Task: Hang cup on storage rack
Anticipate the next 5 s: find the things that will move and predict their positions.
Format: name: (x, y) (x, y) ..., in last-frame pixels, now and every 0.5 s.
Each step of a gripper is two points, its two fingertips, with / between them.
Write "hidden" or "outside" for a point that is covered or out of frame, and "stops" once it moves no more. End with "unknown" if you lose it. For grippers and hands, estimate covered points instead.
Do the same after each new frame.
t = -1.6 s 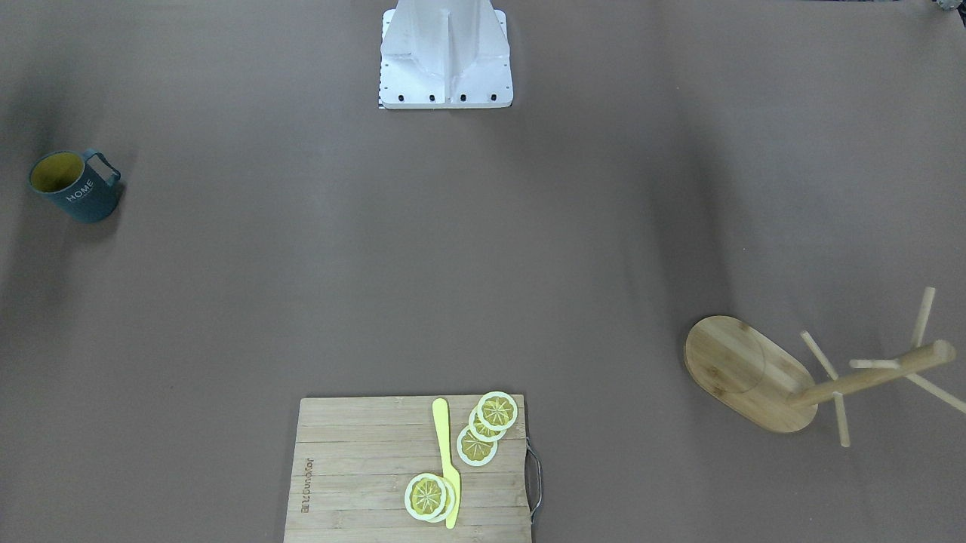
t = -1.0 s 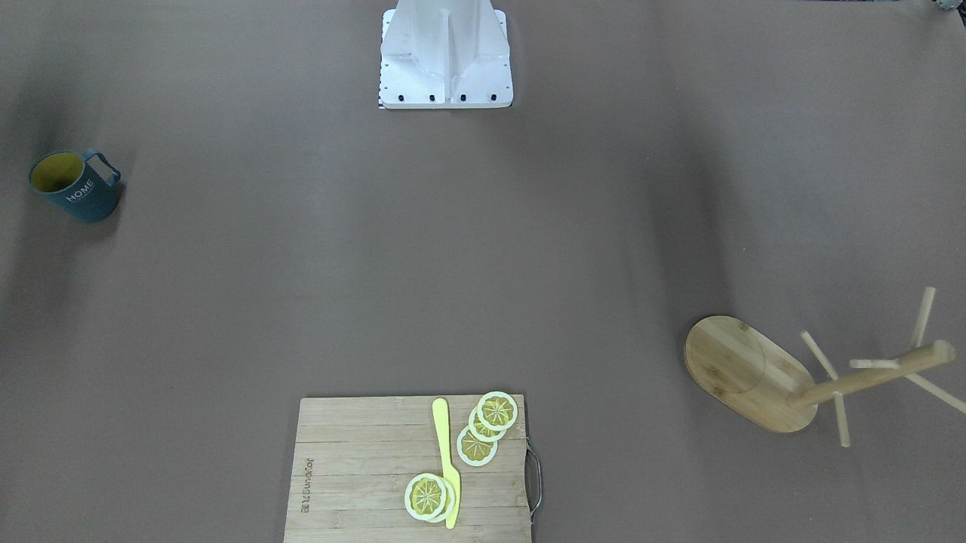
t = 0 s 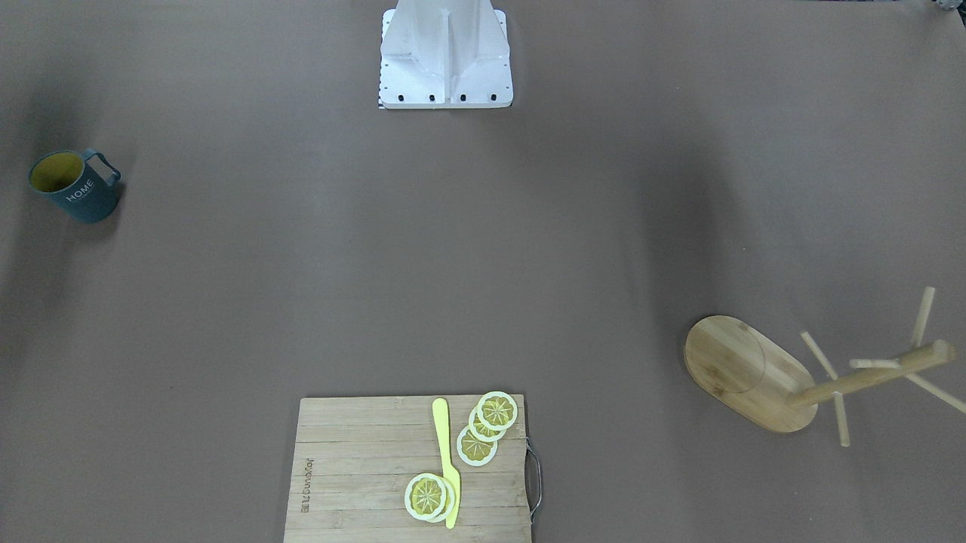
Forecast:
blue mug with yellow interior: (77, 187) (77, 187) (77, 187) (77, 187) (77, 187) (77, 187) (80, 189) (93, 206) (118, 241) (192, 254) (304, 250)
robot's right gripper: outside outside (34, 170)/outside (45, 165)/outside (61, 179)/(7, 194) (59, 189)/(25, 199) (48, 193)/(45, 194) (37, 200)/(34, 201) (60, 241)/(57, 242) (167, 258)/(164, 258) (295, 240)/(292, 239)

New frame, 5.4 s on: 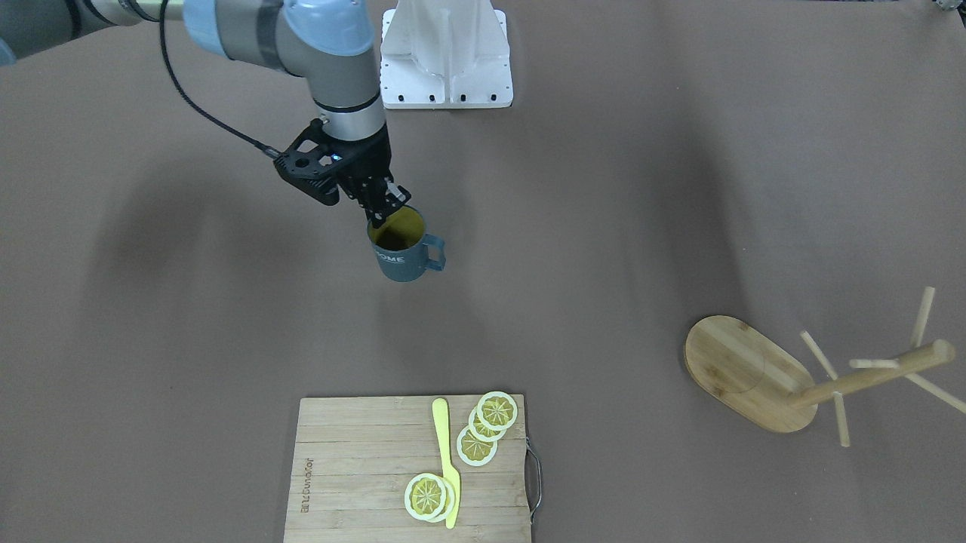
blue mug with yellow interior: (403, 246) (428, 249) (453, 253) stops
robot's left gripper: outside outside outside outside outside outside/(956, 225) (916, 252)/(862, 223) (804, 266)/(752, 238) (700, 289)/(651, 258) (616, 294)/(569, 263) (568, 292)/(524, 262)
robot's right gripper: (383, 227)/(380, 226) (435, 228)/(433, 227) (447, 231)/(440, 225) (456, 231)/(426, 210) (413, 229)/(362, 209) (304, 250)/(243, 238) (139, 269)/(68, 266) outside outside outside outside

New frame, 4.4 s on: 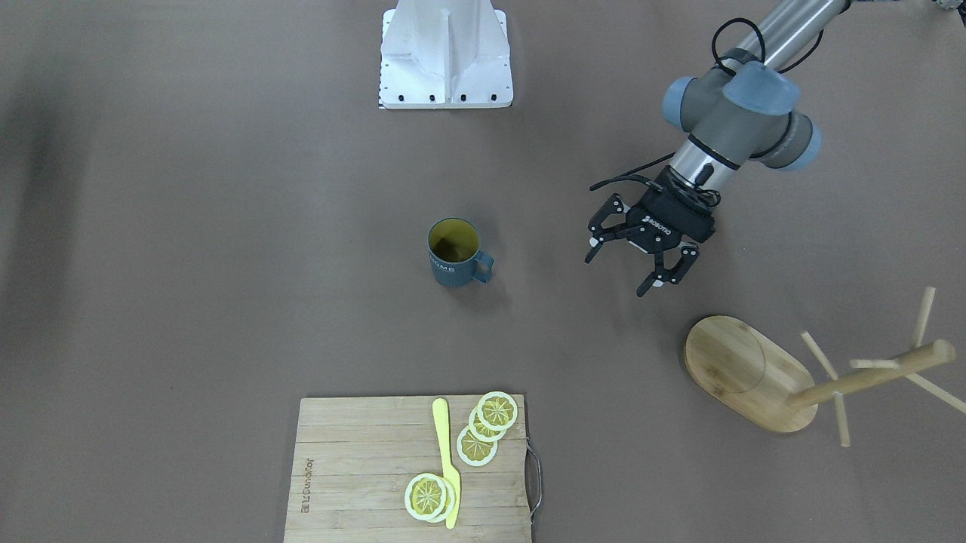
blue mug with yellow interior: (457, 253) (457, 253) (457, 253) (457, 253) (456, 253) (455, 253) (454, 251) (453, 247) (451, 243) (464, 259) (478, 278)
robot's left gripper: (637, 293)/(589, 262) (577, 294)/(533, 264) (558, 290)/(516, 260) (538, 288)/(498, 260) (524, 285)/(486, 258) (507, 282)/(481, 263) (497, 283)/(477, 268) (491, 280)/(475, 268) (478, 269)/(476, 268) (490, 282)/(488, 280) (516, 309)/(514, 308)

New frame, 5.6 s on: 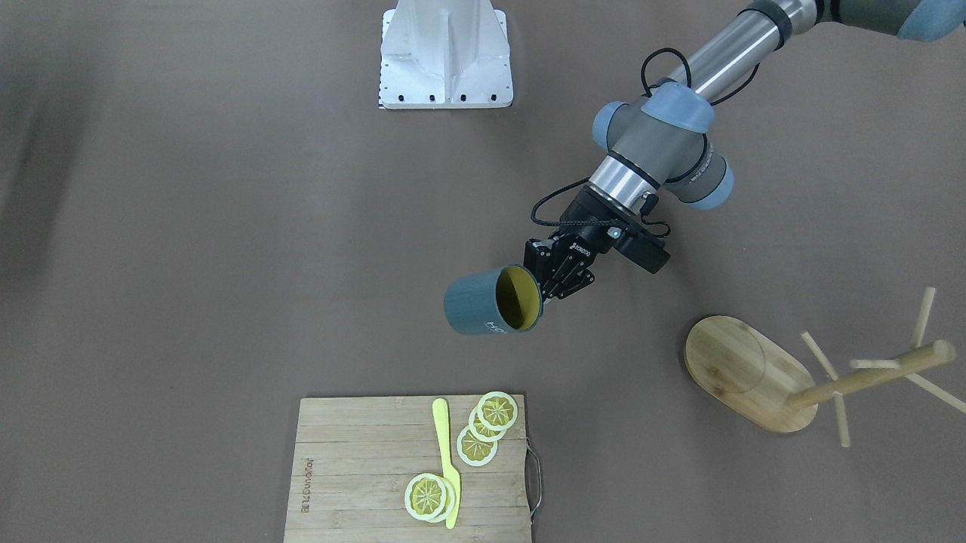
blue mug with yellow interior: (495, 300) (555, 319) (631, 342) (716, 367) (764, 371) (793, 367) (811, 365) (829, 363) (838, 366) (842, 371) (847, 377)
robot's left gripper: (524, 313)/(522, 313) (549, 316)/(549, 316) (609, 334)/(611, 335) (673, 352)/(676, 353) (705, 353)/(709, 354) (737, 345)/(741, 346) (757, 347)/(760, 348) (772, 344)/(775, 345) (778, 348)/(782, 349) (782, 351)/(785, 352) (774, 349)/(792, 354)

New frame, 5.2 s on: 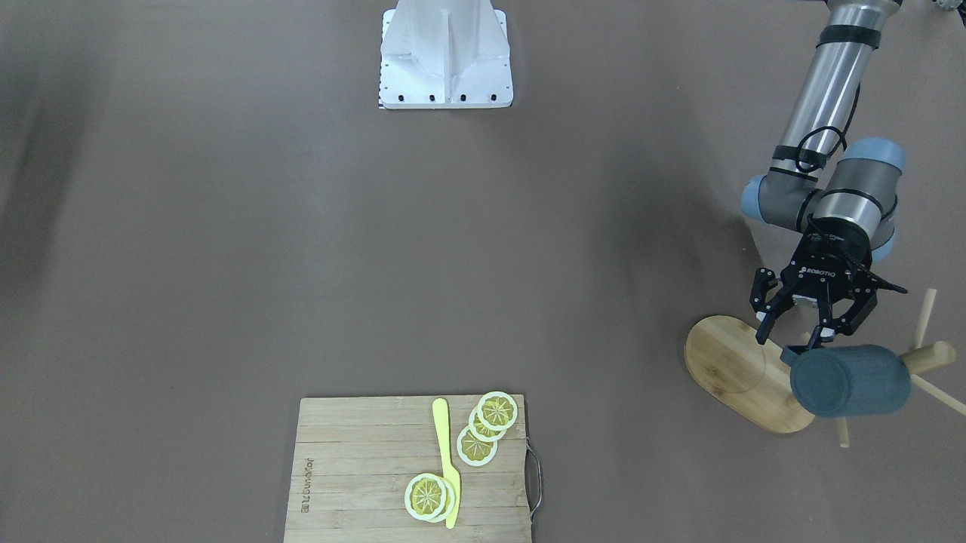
robot's left gripper: (762, 343)/(804, 354) (747, 316)/(821, 333) (743, 288)/(820, 301) (740, 272)/(816, 273) (719, 246)/(771, 222) (718, 225)/(738, 179) (733, 248)/(708, 196) (791, 278)/(739, 237) (875, 299)/(809, 266) outside/(923, 274) outside

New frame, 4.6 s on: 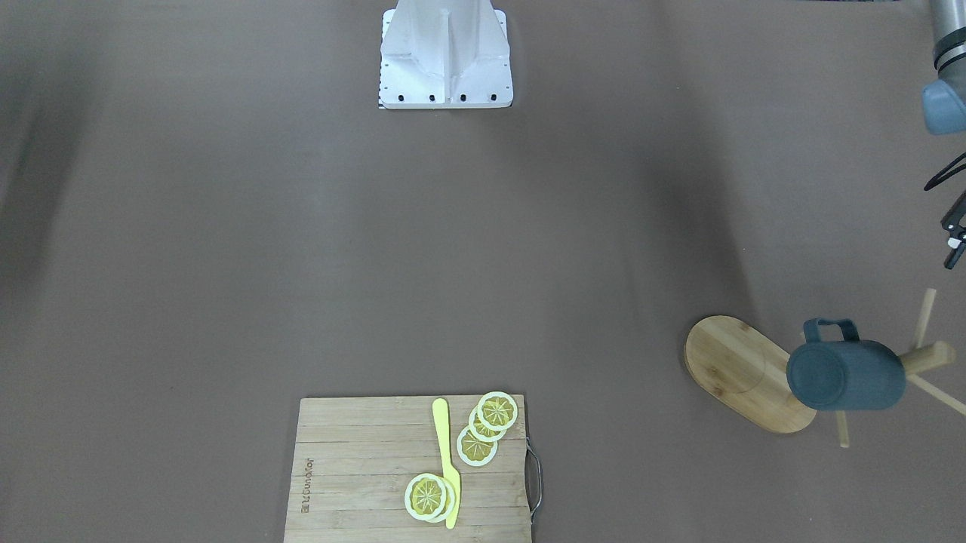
robot's left gripper: outside/(947, 271) outside outside outside outside outside stops

